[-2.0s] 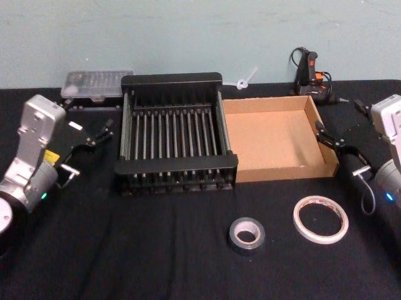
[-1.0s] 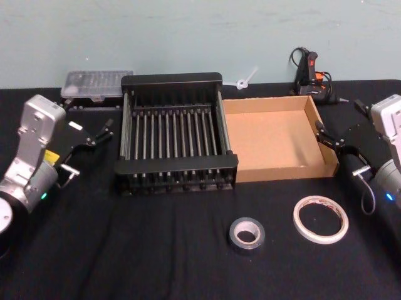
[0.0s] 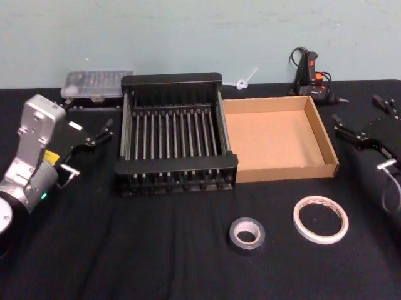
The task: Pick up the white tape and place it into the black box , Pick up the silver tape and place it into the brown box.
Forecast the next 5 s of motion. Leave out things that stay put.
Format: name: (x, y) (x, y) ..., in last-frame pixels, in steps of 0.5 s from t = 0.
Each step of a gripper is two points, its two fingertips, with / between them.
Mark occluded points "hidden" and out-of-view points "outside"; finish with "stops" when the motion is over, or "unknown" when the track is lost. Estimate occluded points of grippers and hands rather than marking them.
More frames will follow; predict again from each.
robot's right gripper: (336, 116)/(373, 99) (340, 148)/(375, 130) (330, 186)/(362, 169) (328, 201)/(359, 183) (325, 209)/(355, 191) (324, 213)/(354, 196) (324, 213)/(354, 196) (324, 213)/(354, 196) (328, 210)/(349, 198) (336, 207)/(344, 202) (339, 206)/(342, 204)

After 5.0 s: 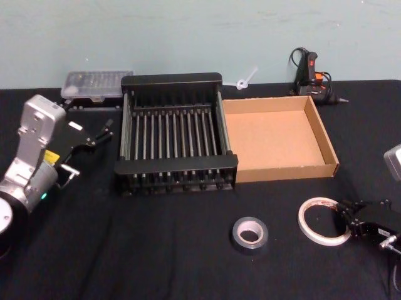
white tape roll: (325, 221) (325, 221) (324, 206) (311, 166) (289, 134) (253, 118) (217, 114) (208, 112) (204, 112) (201, 122) (195, 138)
robot's right gripper: (339, 206)/(342, 204) (339, 206)/(342, 204) (339, 189)/(342, 187) (329, 151)/(332, 149) (305, 118)/(308, 116) (267, 102)/(270, 99) (231, 97)/(234, 95) (217, 96)/(220, 93) (218, 96)/(221, 93) (214, 97)/(224, 90) (207, 102)/(229, 86)

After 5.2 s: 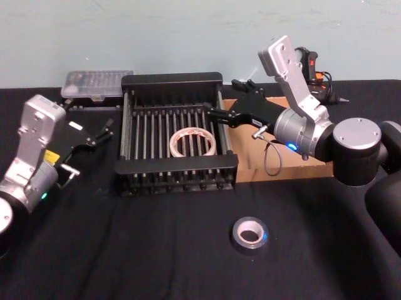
robot's right gripper: (205, 104)/(232, 84) (211, 100)/(239, 81) (243, 114)/(272, 92) (256, 154)/(284, 131) (257, 189)/(283, 166) (254, 219)/(277, 193) (252, 227)/(274, 201) (251, 230)/(272, 205) (248, 230)/(270, 205) stops

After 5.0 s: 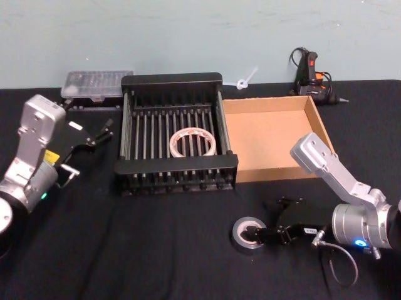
silver tape roll: (250, 235) (253, 232) (256, 221) (259, 209) (270, 171) (281, 133) (281, 133) (282, 142) stops
robot's right gripper: (248, 229)/(267, 206) (253, 223)/(263, 212) (257, 220)/(261, 215) (261, 198)/(266, 194) (282, 138)/(288, 135) (286, 124)/(291, 121) (286, 124)/(291, 121) (278, 126)/(296, 117) (272, 130)/(302, 114) (280, 112)/(313, 98) (307, 99)/(345, 86)

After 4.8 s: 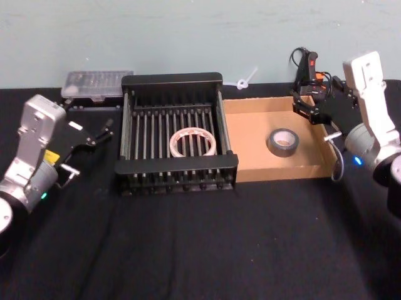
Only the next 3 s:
robot's right gripper: (297, 94)/(333, 80) (314, 104)/(352, 93) stops

